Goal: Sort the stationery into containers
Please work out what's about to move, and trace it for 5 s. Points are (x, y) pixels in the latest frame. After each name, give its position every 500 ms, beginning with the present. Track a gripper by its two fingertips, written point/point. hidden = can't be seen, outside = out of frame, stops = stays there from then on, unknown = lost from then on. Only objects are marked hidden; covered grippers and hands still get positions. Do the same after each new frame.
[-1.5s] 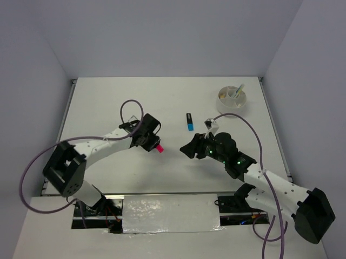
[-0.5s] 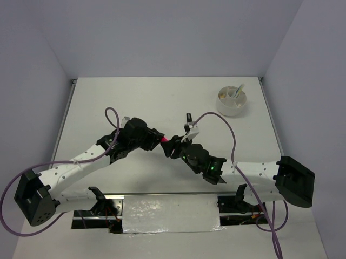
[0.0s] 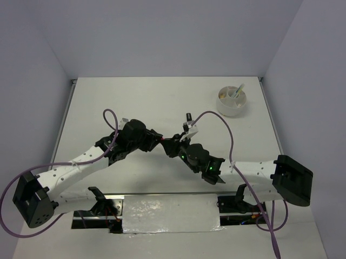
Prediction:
pink highlighter: (159, 137) (163, 137) (167, 137) (183, 128) (223, 106) (233, 103) (233, 104) stops
robot's left gripper: (159, 141)/(161, 135) (159, 139)/(161, 134) (159, 142)/(165, 128) (151, 118)/(163, 105) (141, 130)/(157, 126) (141, 143)/(157, 144) (143, 143)/(158, 144) (143, 145)/(159, 145) (154, 130)/(171, 129) (174, 122)/(189, 121) (180, 120)/(194, 119)
robot's right gripper: (161, 140)/(163, 139) (160, 141)/(162, 141) (163, 140)/(166, 140) (191, 128)/(194, 128) (225, 105)/(227, 105) (237, 104)/(240, 105) (233, 105)/(235, 106) (228, 100)/(238, 104) (222, 94)/(237, 97) (218, 127)/(231, 129) (216, 133)/(229, 135)

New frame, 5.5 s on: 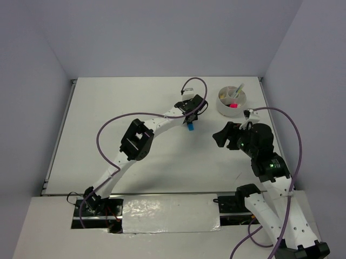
blue highlighter: (189, 121) (187, 125) (182, 135) (177, 147) (178, 140) (177, 140) (176, 139) (175, 138) (174, 136) (176, 134) (211, 113)
robot's left gripper: (183, 117)/(191, 116) (183, 121)/(188, 121) (180, 134)/(183, 133) (175, 144)/(179, 143) (175, 133)/(180, 130) (172, 135)/(176, 132) (171, 135)/(175, 131) (172, 136)/(176, 132) (170, 134)/(174, 131) (165, 137)/(175, 127) (148, 121)/(163, 110)
robot's right gripper: (213, 135)/(226, 136) (212, 134)/(224, 134) (211, 137)/(222, 138) (204, 145)/(214, 145) (185, 153)/(193, 151) (178, 148)/(185, 147) (174, 148)/(182, 144) (173, 145)/(182, 141) (174, 142)/(177, 141) (175, 140)/(178, 139) (203, 124)/(206, 124)

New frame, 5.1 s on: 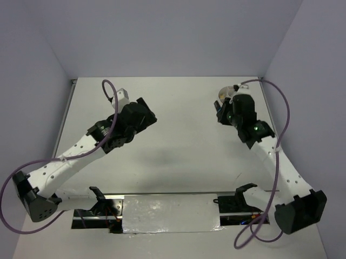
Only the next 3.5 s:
blue highlighter: (219, 108) (229, 105) (232, 102) (232, 101) (231, 102) (230, 104) (227, 103) (228, 103)
robot's left gripper: (136, 124)/(153, 114) (121, 141)/(140, 145) (123, 145)/(141, 150) (122, 145)/(140, 150) (122, 144)/(140, 149) (123, 145)/(141, 150) (123, 145)/(141, 150) (104, 136)/(125, 133)
robot's right gripper: (218, 114)/(221, 114) (228, 108)/(231, 108) (231, 104)/(234, 104) (231, 104)/(234, 105) (230, 106)/(233, 106) (230, 108)/(234, 109) (229, 107)/(237, 109) (222, 98)/(242, 98)

